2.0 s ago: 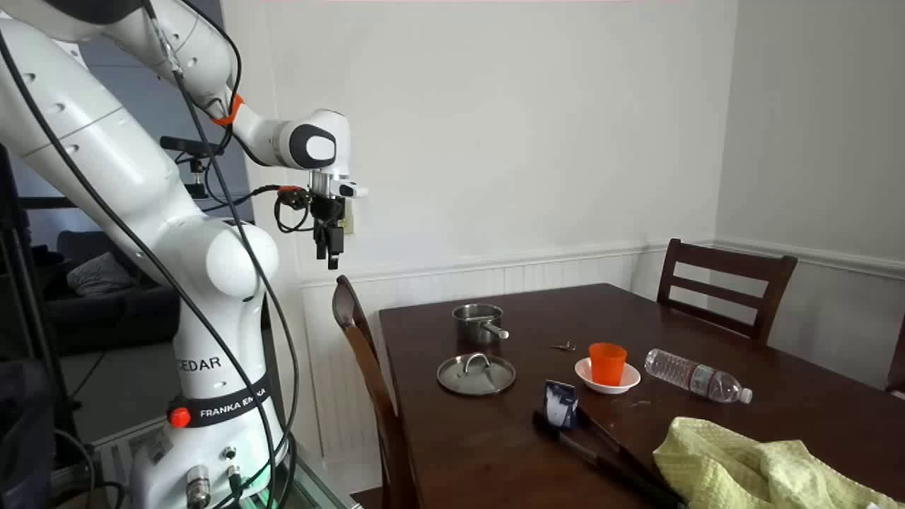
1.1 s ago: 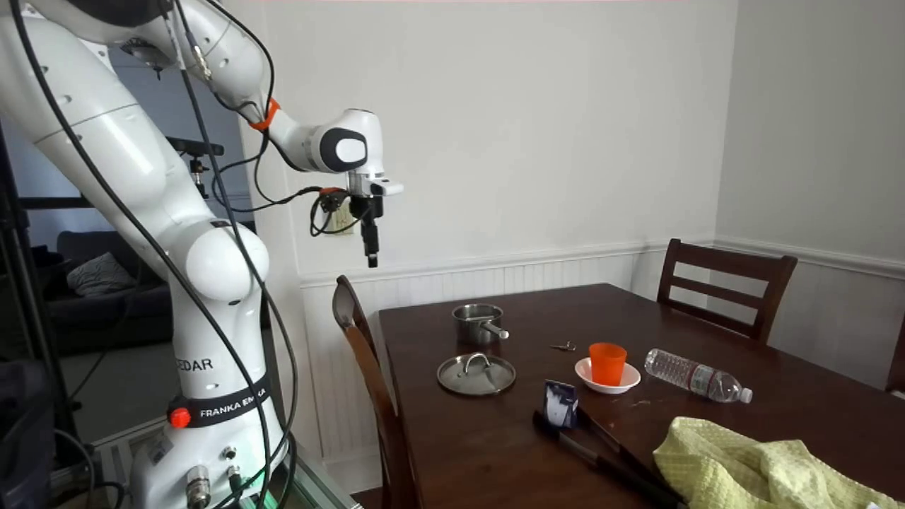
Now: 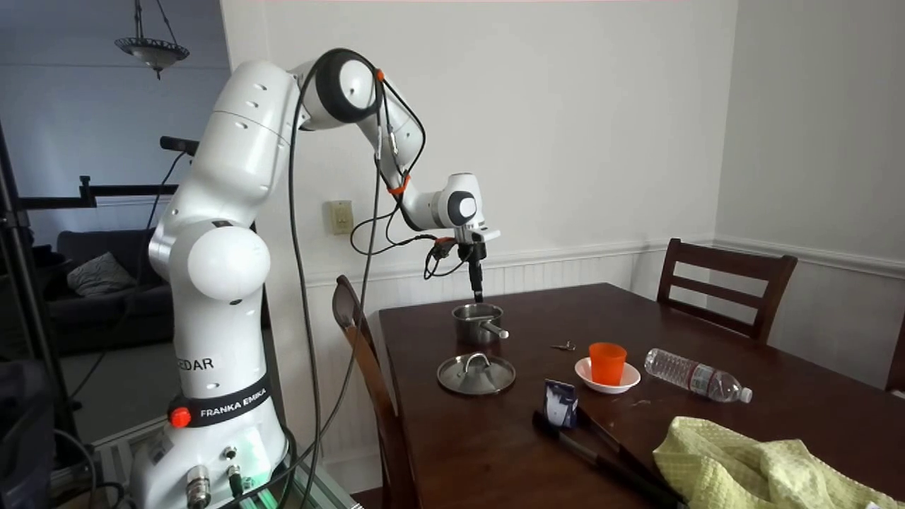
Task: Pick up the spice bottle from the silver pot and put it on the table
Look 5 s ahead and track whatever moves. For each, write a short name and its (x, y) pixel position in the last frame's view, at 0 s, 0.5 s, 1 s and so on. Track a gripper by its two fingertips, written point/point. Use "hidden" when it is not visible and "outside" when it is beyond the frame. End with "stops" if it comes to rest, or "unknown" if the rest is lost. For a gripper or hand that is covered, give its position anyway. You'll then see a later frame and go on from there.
gripper: (480, 300)/(480, 290) (475, 311)/(476, 303) (477, 306)/(479, 296) (473, 307)/(476, 297) (467, 300)/(471, 291) (465, 307)/(470, 298) (468, 310)/(472, 302) (473, 316)/(478, 306) (477, 324)/(480, 314) stops

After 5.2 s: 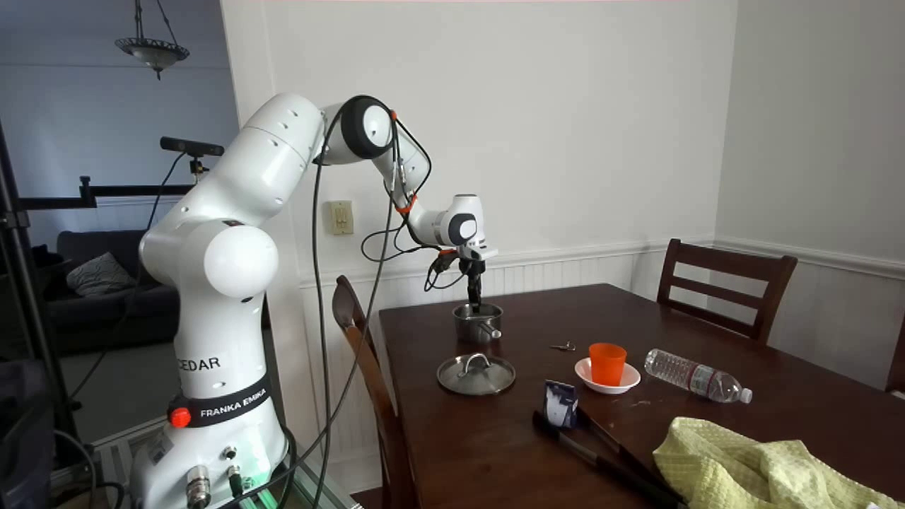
gripper: (477, 312)/(478, 306) (468, 278)/(471, 271) (462, 292)/(467, 282) (468, 306)/(474, 295) (478, 313)/(481, 299) (474, 318)/(477, 303) (474, 323)/(478, 308) (474, 327)/(478, 313) (474, 331)/(477, 320) (477, 328)/(478, 321) (480, 317)/(480, 317)

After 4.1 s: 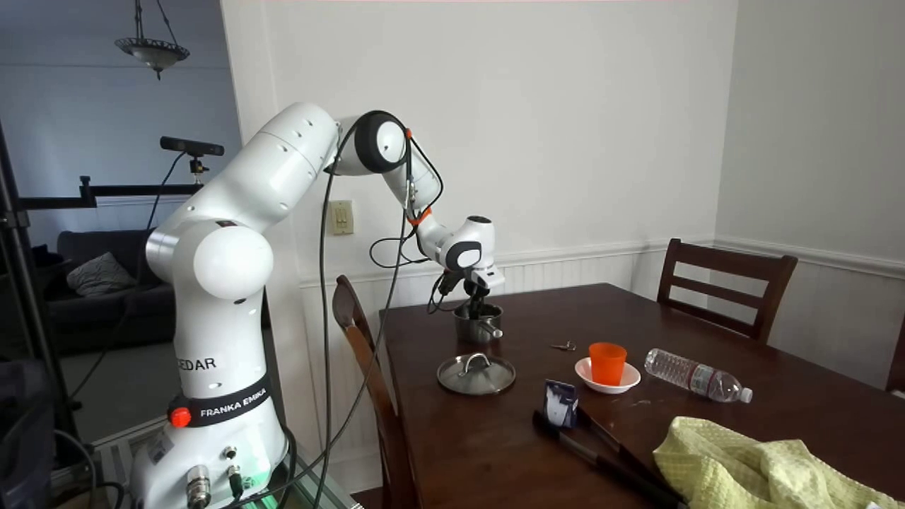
gripper: (475, 330)/(477, 320) (478, 326)/(479, 322) (481, 314)/(481, 314) (478, 318)/(479, 311) (476, 325)/(479, 311) (474, 328)/(477, 317) (474, 330)/(476, 322) (478, 308)/(479, 301) (470, 305)/(473, 295) (476, 314)/(478, 304) (475, 324)/(478, 312)

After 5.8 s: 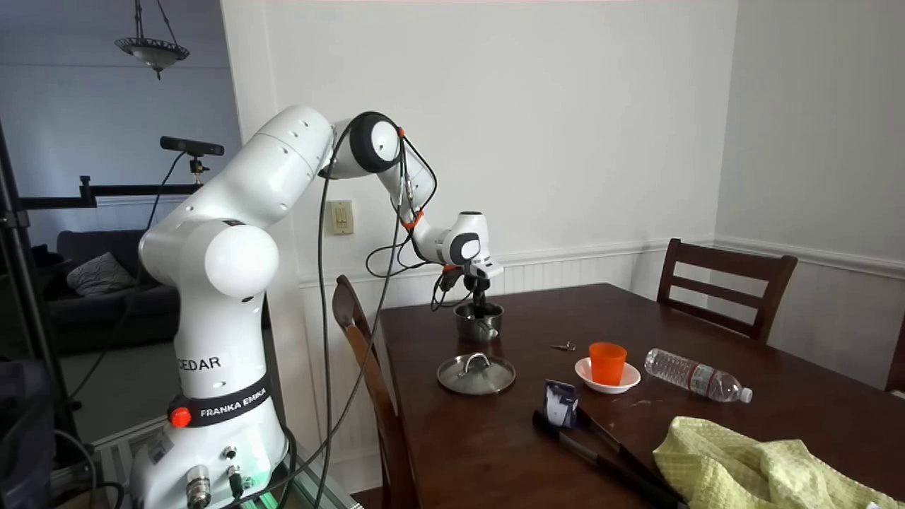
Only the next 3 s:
spice bottle: hidden hidden (482, 300) (518, 302) (537, 335) (537, 357) (537, 363)
gripper: (481, 327)/(482, 320) (480, 322)/(481, 315) (481, 304)/(482, 297) (516, 304)/(521, 297) (534, 338)/(546, 332) (531, 360)/(544, 354) (528, 364)/(546, 355)

